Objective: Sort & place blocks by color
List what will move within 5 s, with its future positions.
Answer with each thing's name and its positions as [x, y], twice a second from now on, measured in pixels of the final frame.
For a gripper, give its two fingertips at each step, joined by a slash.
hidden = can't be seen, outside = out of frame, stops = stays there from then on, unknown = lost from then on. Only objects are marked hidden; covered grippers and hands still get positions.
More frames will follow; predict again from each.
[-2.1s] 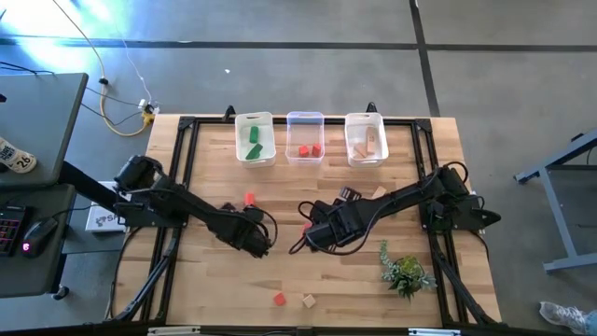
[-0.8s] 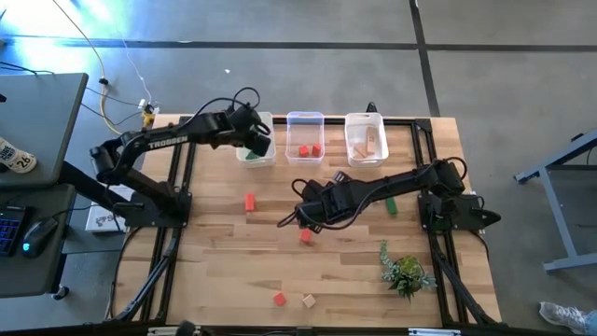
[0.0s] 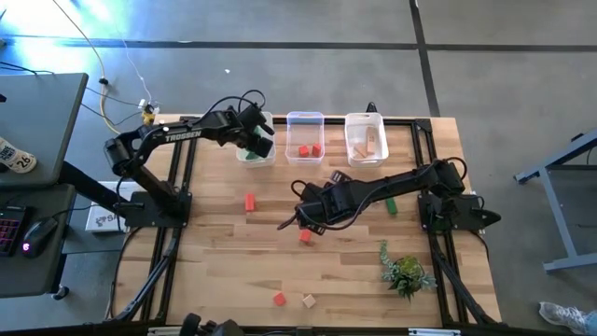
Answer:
robot's left gripper: [250, 141]/[255, 143] [248, 139]/[256, 143] [263, 143]/[271, 149] [267, 148]/[274, 155] [263, 169]/[270, 177] [260, 196]/[265, 206] [255, 221]/[258, 233] [248, 237]/[250, 250] stops
robot's right gripper: [319, 203]/[324, 194] [319, 203]/[324, 193] [320, 207]/[324, 197] [317, 208]/[322, 199] [318, 225]/[323, 215] [324, 244]/[327, 233] [325, 251]/[325, 235] [317, 248]/[309, 235] [313, 236]/[303, 226] stops

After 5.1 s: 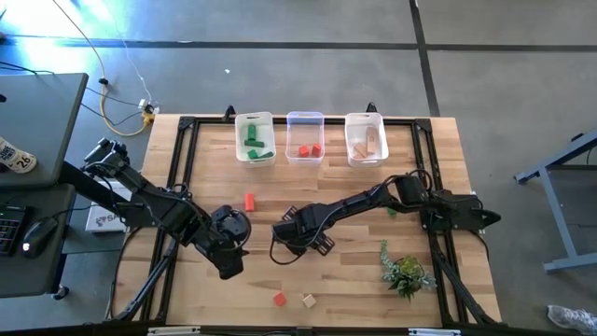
robot's left gripper: [246, 240]/[248, 253] [247, 237]/[250, 250] [251, 227]/[254, 239] [246, 209]/[250, 221] [245, 193]/[250, 205] [245, 190]/[250, 201] [246, 184]/[251, 195] [245, 170]/[251, 181] [243, 162]/[249, 173] [237, 164]/[246, 172] [229, 176]/[239, 180]
robot's right gripper: [311, 238]/[301, 229] [310, 237]/[308, 235] [303, 231]/[302, 230] [295, 196]/[294, 194] [294, 145]/[294, 143] [296, 128]/[296, 127] [299, 134]/[300, 133] [302, 133]/[303, 125] [307, 130]/[309, 122] [312, 119]/[316, 111] [321, 123]/[325, 115]

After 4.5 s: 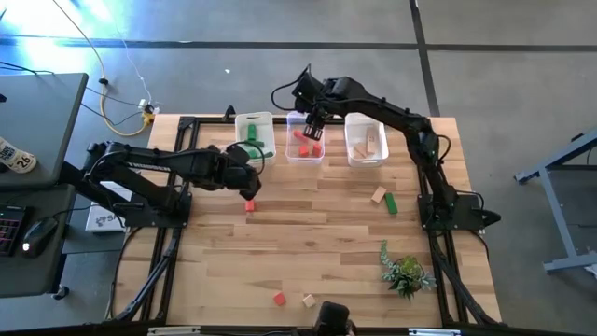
robot's left gripper: [237, 164]/[246, 172] [229, 176]/[239, 180] [229, 183]/[240, 186] [232, 195]/[244, 197] [242, 205]/[253, 206] [245, 204]/[256, 204] [242, 202]/[253, 203] [243, 201]/[254, 202] [242, 202]/[252, 204] [247, 200]/[251, 204] [258, 201]/[261, 206]
robot's right gripper: [312, 119]/[316, 111] [321, 123]/[325, 115] [331, 130]/[336, 123] [329, 134]/[333, 126] [324, 139]/[328, 131] [322, 145]/[325, 136] [321, 144]/[324, 136] [320, 144]/[323, 135] [319, 143]/[323, 135] [320, 144]/[322, 135] [313, 154]/[315, 146]

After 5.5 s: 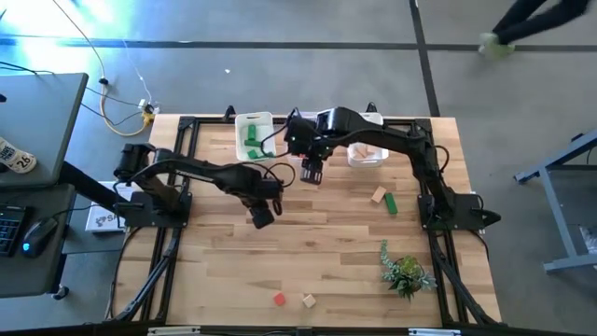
long red block: hidden [258, 216] [250, 229] [246, 248] [250, 249] [259, 239] [262, 237] [264, 235] [268, 229] [271, 223] hidden
robot's left gripper: [259, 202]/[261, 208] [257, 210]/[259, 216] [250, 225]/[250, 232] [249, 246]/[247, 253] [258, 247]/[255, 255] [266, 237]/[264, 245] [270, 236]/[269, 244] [271, 233]/[269, 242] [272, 228]/[271, 240] [274, 212]/[273, 229] [263, 192]/[264, 208]
robot's right gripper: [308, 165]/[310, 156] [307, 188]/[309, 178] [297, 216]/[300, 206] [279, 236]/[281, 225] [266, 244]/[266, 226] [267, 247]/[266, 228] [267, 248]/[266, 230] [267, 239]/[267, 231] [268, 238]/[268, 230] [277, 225]/[278, 218] [293, 179]/[296, 172]

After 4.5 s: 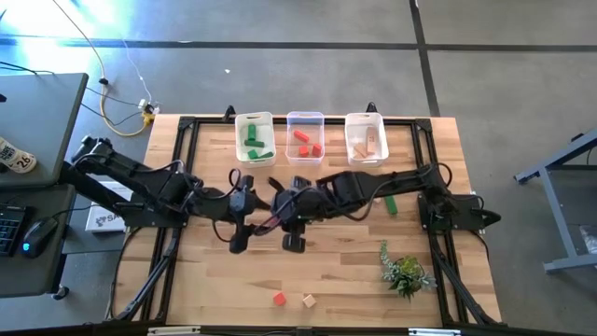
long red block: [271, 223] hidden hidden hidden hidden [317, 136] stops
robot's left gripper: [274, 211]/[273, 229] [262, 190]/[264, 206] [256, 182]/[259, 198] [256, 182]/[259, 198] [256, 182]/[260, 198] [256, 182]/[260, 198] [251, 183]/[255, 198] [242, 191]/[244, 206] stops
robot's right gripper: [278, 224]/[279, 216] [294, 175]/[296, 169] [308, 125]/[312, 119] [309, 132]/[312, 127] [312, 131]/[318, 122] [308, 154]/[313, 145] [309, 203]/[312, 191] [315, 247]/[316, 234] [311, 288]/[305, 272] [308, 306]/[301, 289] [311, 310]/[304, 295]

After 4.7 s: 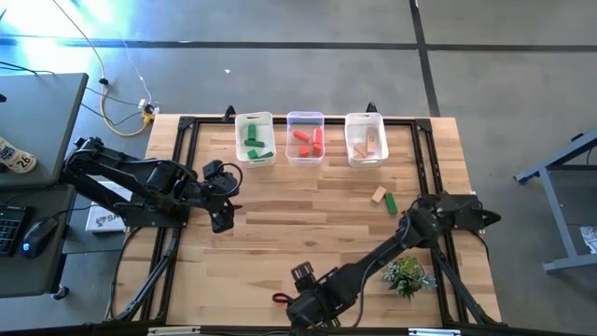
robot's left gripper: [239, 190]/[242, 206] [239, 190]/[242, 206] [239, 190]/[242, 206] [239, 190]/[242, 206] [239, 190]/[242, 206] [239, 190]/[242, 205] [239, 190]/[242, 205] [239, 186]/[243, 201] [240, 180]/[244, 196] [241, 186]/[246, 200] [251, 201]/[255, 215]
robot's right gripper: [308, 308]/[301, 292] [312, 310]/[305, 296] [312, 307]/[307, 296] [310, 289]/[307, 283] [308, 248]/[306, 241] [307, 206]/[306, 200] [310, 175]/[310, 168] [352, 151]/[354, 145] [358, 142]/[362, 138] [360, 145]/[369, 138] [352, 143]/[363, 135]

